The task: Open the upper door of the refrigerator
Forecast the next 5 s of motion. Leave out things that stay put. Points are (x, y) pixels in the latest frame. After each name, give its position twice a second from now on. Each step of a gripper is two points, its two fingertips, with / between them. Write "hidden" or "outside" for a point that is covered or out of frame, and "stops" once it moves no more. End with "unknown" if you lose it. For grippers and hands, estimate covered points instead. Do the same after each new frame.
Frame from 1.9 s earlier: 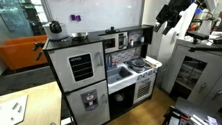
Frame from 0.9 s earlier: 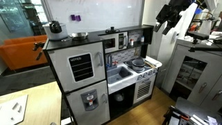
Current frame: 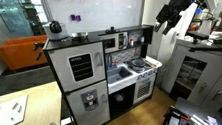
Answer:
black robot gripper: (155, 31)/(164, 34) (155, 31)/(164, 34) (155, 31)/(164, 34) (155, 31)/(164, 34) (155, 31)/(164, 34) (155, 31)/(164, 34) (155, 31)/(164, 34) (155, 31)/(164, 34) (155, 31)/(164, 34) (155, 31)/(164, 34) (152, 36)/(160, 39)

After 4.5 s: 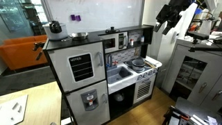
black robot gripper: (155, 31)/(164, 34) (151, 36)/(160, 40) (148, 41)/(156, 45) (145, 45)/(152, 49) (144, 47)/(151, 52) (139, 48)/(149, 55) (132, 47)/(145, 54) (126, 47)/(141, 54) (122, 49)/(137, 56) (118, 51)/(132, 58) (116, 52)/(129, 59)

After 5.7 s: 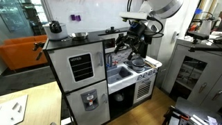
black robot gripper: (116, 52)/(129, 59) (116, 52)/(129, 59) (116, 53)/(129, 60) (116, 55)/(129, 63) (115, 58)/(126, 66) (108, 58)/(116, 67) (106, 59)/(112, 69) (106, 59)/(111, 69) (104, 58)/(107, 69) (103, 58)/(104, 69) (103, 57)/(103, 69)

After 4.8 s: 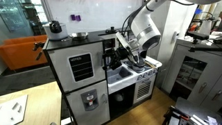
black robot gripper: (103, 57)/(103, 68) (103, 58)/(102, 69) (104, 63)/(103, 75) (107, 68)/(108, 80) (114, 69)/(115, 80) (117, 61)/(117, 71) (111, 57)/(112, 67) (110, 57)/(111, 67) (108, 58)/(108, 69) (107, 59)/(105, 70) (105, 61)/(102, 73)

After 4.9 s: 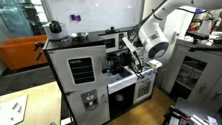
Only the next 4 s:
grey refrigerator door with notes chalkboard: (81, 69) (80, 71) (78, 75) (74, 79) (72, 82) (70, 83) stops
black robot gripper: (105, 59)/(102, 72) (105, 65)/(101, 79) (101, 70)/(99, 86) (95, 74)/(96, 93) (89, 77)/(94, 98) (86, 85)/(100, 106) (93, 84)/(112, 101) (107, 74)/(126, 85) (120, 65)/(138, 72)

